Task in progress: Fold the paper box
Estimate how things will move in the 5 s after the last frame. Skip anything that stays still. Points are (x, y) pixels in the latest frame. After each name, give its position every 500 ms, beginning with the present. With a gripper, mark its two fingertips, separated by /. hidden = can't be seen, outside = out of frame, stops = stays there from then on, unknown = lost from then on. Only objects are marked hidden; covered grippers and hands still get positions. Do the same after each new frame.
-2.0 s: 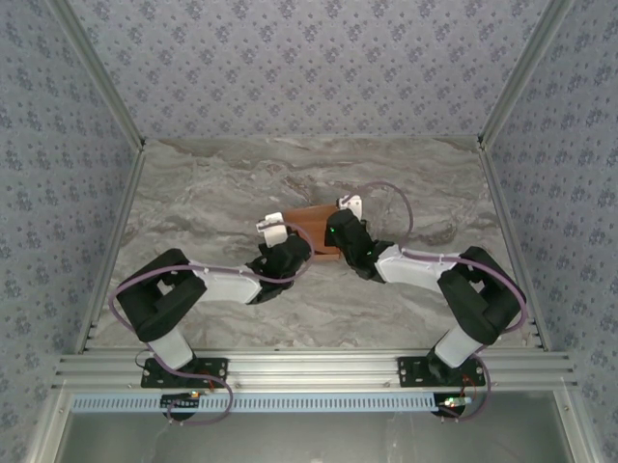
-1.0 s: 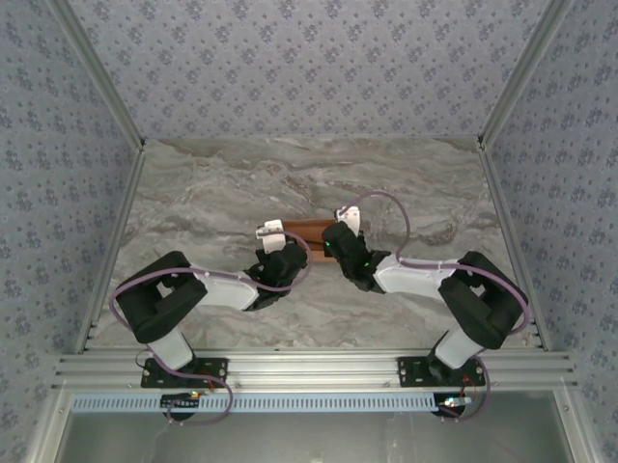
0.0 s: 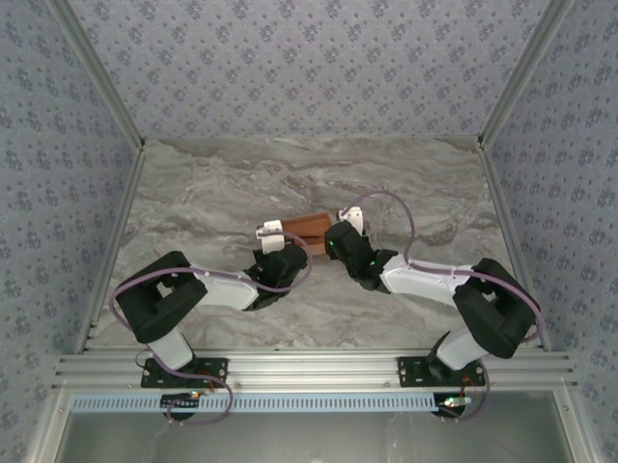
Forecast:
robot's left gripper: (275, 233)/(275, 233) (274, 233)/(274, 233) (275, 233)/(275, 233) (276, 234)/(276, 234) (268, 242)/(275, 241) (257, 247)/(275, 246) (247, 251)/(272, 253) (239, 230)/(265, 229) (253, 232)/(277, 233) (259, 246)/(282, 246) (260, 240)/(285, 242)
robot's right gripper: (333, 233)/(350, 232) (338, 223)/(357, 221) (325, 194)/(343, 193) (321, 212)/(339, 209) (323, 232)/(340, 229) (323, 231)/(340, 229) (324, 231)/(341, 229) (323, 232)/(341, 229) (324, 233)/(341, 230) (328, 243)/(345, 239) (327, 237)/(345, 231)

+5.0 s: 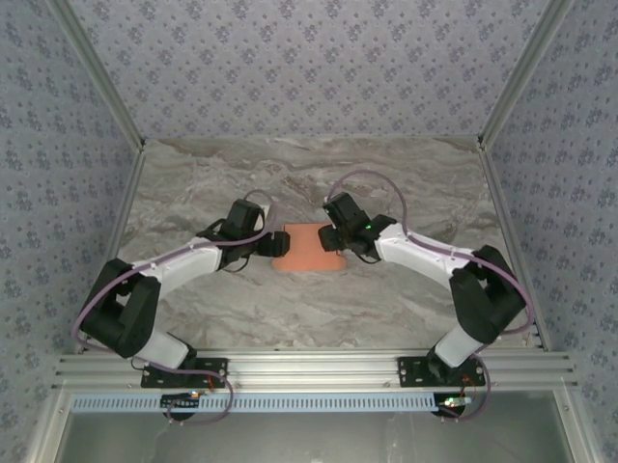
orange paper box: (308, 247) (313, 251) (318, 256) (322, 260) (324, 263) (324, 264) (321, 263) (321, 258) (325, 254) (330, 253) (331, 253)
robot's left gripper: (260, 239)/(285, 241) (287, 213)/(310, 219) (295, 237)/(313, 241) (290, 245)/(309, 249) (301, 249)/(315, 251) (297, 260)/(312, 260) (297, 258)/(307, 258) (299, 256)/(309, 254) (303, 256)/(314, 254) (309, 258)/(320, 256) (300, 249)/(317, 248)
robot's right gripper: (327, 236)/(345, 231) (343, 257)/(361, 251) (344, 264)/(362, 257) (344, 273)/(361, 267) (335, 280)/(349, 282) (338, 269)/(349, 272) (341, 269)/(343, 270) (341, 258)/(341, 258) (341, 253)/(341, 254) (337, 250)/(338, 250) (331, 249)/(332, 249)

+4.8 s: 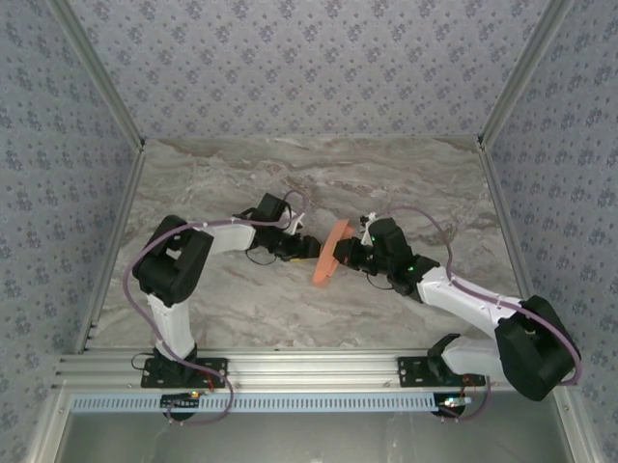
robot's left gripper: (307, 257)/(321, 255) (279, 248)/(300, 250) (295, 258)/(317, 275) (313, 258)/(333, 276) (316, 258)/(330, 271) (310, 257)/(320, 267) (299, 251)/(306, 261) (297, 254)/(300, 266) stops
robot's right gripper: (333, 250)/(334, 250) (329, 248)/(330, 248) (328, 247)/(329, 247) (328, 247)/(329, 247) (329, 246)/(330, 247) (333, 234)/(346, 236) (352, 225)/(368, 217) (352, 242)/(364, 228) (349, 242)/(352, 237) (348, 240)/(350, 237) (349, 234)/(349, 233)

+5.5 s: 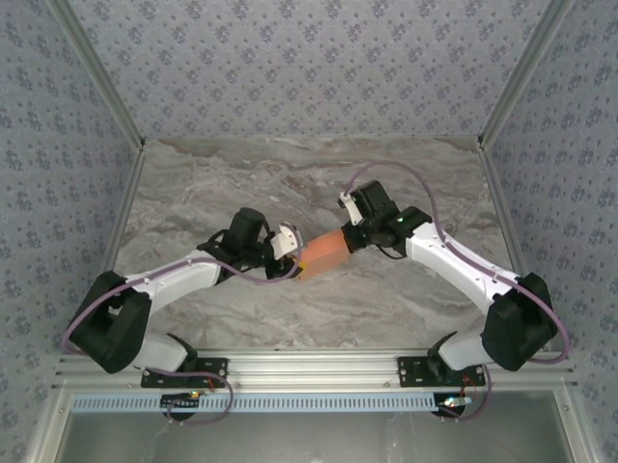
robot's left gripper: (301, 253)/(305, 265) (303, 256)/(307, 267) (305, 256)/(309, 267) (304, 253)/(309, 267) (298, 246)/(308, 266) (282, 240)/(295, 254) (282, 252)/(289, 259) (273, 253)/(286, 264) (281, 262)/(287, 267) (282, 259)/(288, 264) (286, 261)/(287, 262)
robot's right gripper: (349, 233)/(350, 233) (352, 237)/(352, 237) (354, 238)/(354, 238) (353, 242)/(353, 242) (350, 244)/(351, 244) stops

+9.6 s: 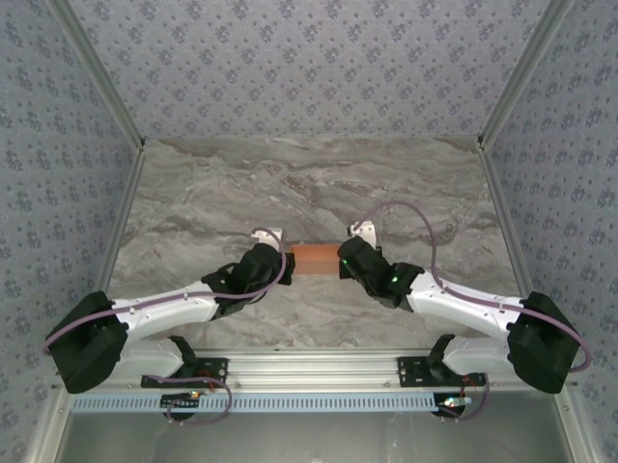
robot's left gripper: (290, 255)/(291, 255) (280, 253)/(293, 256) (280, 234)/(298, 236) (279, 244)/(296, 245) (280, 250)/(296, 251) (280, 250)/(297, 251) (281, 251)/(297, 251) (281, 252)/(298, 252) (276, 250)/(295, 251) (276, 259)/(290, 258) (276, 260)/(290, 259)
robot's right gripper: (350, 251)/(351, 251) (350, 252)/(350, 251) (349, 252)/(349, 252) (349, 253)/(349, 253) (347, 256)/(354, 255) (336, 249)/(354, 244) (346, 240)/(363, 237) (343, 248)/(358, 246) stops

